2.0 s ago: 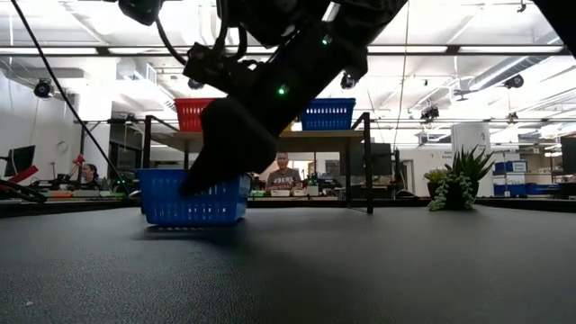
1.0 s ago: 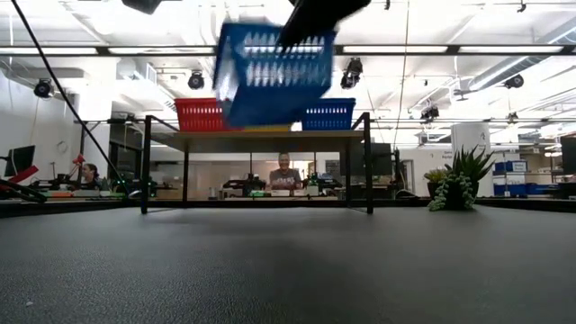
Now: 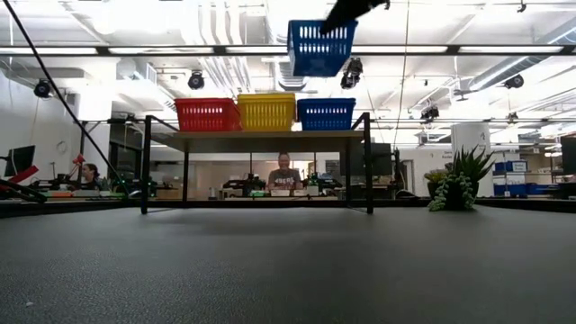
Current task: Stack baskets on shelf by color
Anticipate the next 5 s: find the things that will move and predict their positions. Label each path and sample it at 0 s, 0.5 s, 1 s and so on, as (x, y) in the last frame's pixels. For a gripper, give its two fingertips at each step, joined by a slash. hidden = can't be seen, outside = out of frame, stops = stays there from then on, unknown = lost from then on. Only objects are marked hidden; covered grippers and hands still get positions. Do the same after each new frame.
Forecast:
blue plastic basket: (321, 48) (322, 68) (322, 89) (323, 103) (324, 108) stops
right gripper: (320, 31)/(323, 31) (320, 55)/(322, 54) (319, 78)/(322, 77) (321, 82)/(323, 80) (325, 59)/(329, 53) (337, 36)/(346, 20) (373, 24)/(398, 38) (481, 64)/(476, 58) outside outside outside

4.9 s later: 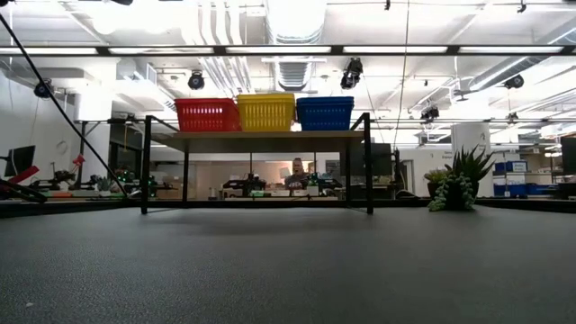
red plastic basket: hidden hidden hidden (394, 145) (337, 150) (333, 187) (332, 190) (330, 193) stops
left gripper: outside outside outside outside outside outside outside outside outside (374, 37)/(358, 54) (380, 76)/(365, 84)
right gripper: outside outside outside (366, 117)/(371, 114) (316, 129)/(320, 126) (321, 170)/(324, 164) (345, 135)/(348, 118) (368, 100)/(372, 72) (392, 64)/(394, 31) (444, 46)/(428, 8) (446, 39)/(433, 2)

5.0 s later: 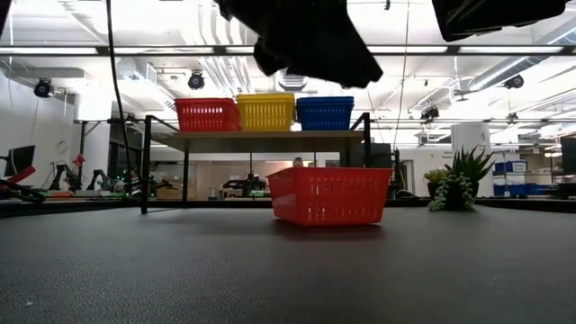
red plastic basket: (329, 195) (329, 195) (329, 195) (329, 195) (338, 157) (293, 101) (248, 46) (227, 48) (223, 84) (220, 97) (218, 97)
left gripper: (380, 76)/(365, 84) (378, 133)/(363, 137) (373, 168)/(359, 168) (356, 189)/(352, 186) (345, 143)/(341, 141) (293, 89)/(290, 87) (241, 35)/(239, 33) (219, 39)/(218, 37) (218, 76)/(216, 74) (217, 91)/(215, 89) (213, 91)/(212, 89)

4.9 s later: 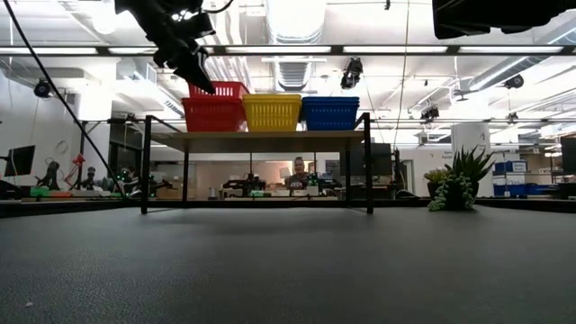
red plastic basket: (219, 98) (214, 93) (213, 92) (212, 97) (212, 107) stops
left gripper: (214, 93)/(212, 91) (211, 86)/(209, 84) (208, 86)/(206, 84) (205, 85)/(207, 83) (199, 54)/(202, 54) (188, 36)/(185, 32) (172, 49)/(163, 42) (154, 49)/(145, 42) (136, 36)/(128, 31) (140, 43)/(131, 39) (142, 48)/(134, 43)
right gripper: (438, 37)/(434, 2) (438, 37)/(434, 2) (437, 34)/(433, 1) (436, 31)/(433, 0) (428, 32)/(426, 2) (396, 23)/(404, 28) (403, 25)/(417, 50) (434, 32)/(449, 57) (460, 34)/(477, 63) (463, 40)/(474, 86) (463, 40)/(475, 89)

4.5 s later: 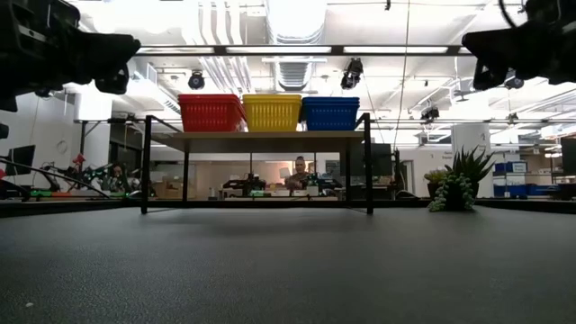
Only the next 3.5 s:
left gripper: (140, 43)/(131, 39) (142, 48)/(134, 43) (145, 53)/(136, 48) (147, 59)/(139, 53) stops

